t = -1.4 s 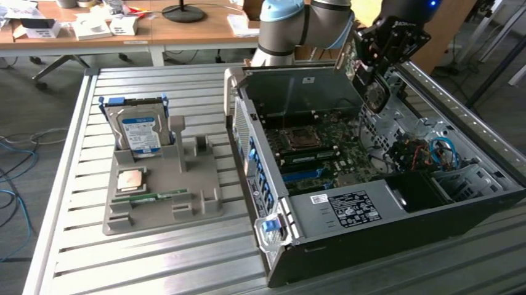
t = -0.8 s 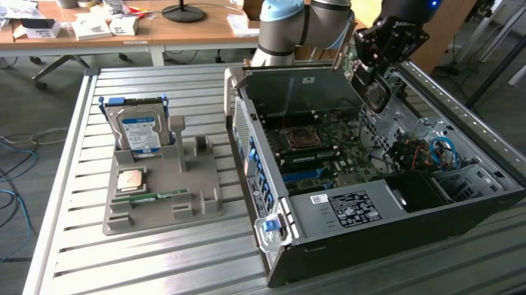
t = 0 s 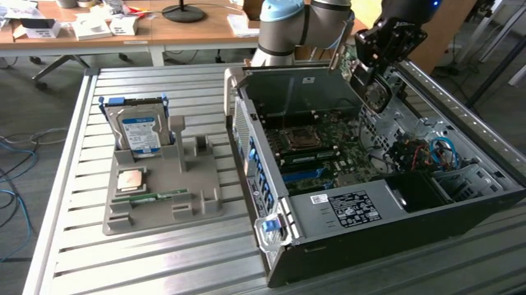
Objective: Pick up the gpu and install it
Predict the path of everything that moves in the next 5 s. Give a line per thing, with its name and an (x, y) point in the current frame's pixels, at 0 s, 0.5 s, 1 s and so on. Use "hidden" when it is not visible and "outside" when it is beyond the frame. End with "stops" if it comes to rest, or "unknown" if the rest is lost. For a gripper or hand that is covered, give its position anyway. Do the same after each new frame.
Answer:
graphics card: (362, 76) (362, 77) (361, 77) (360, 77) (358, 78) (357, 78) (356, 79) stops

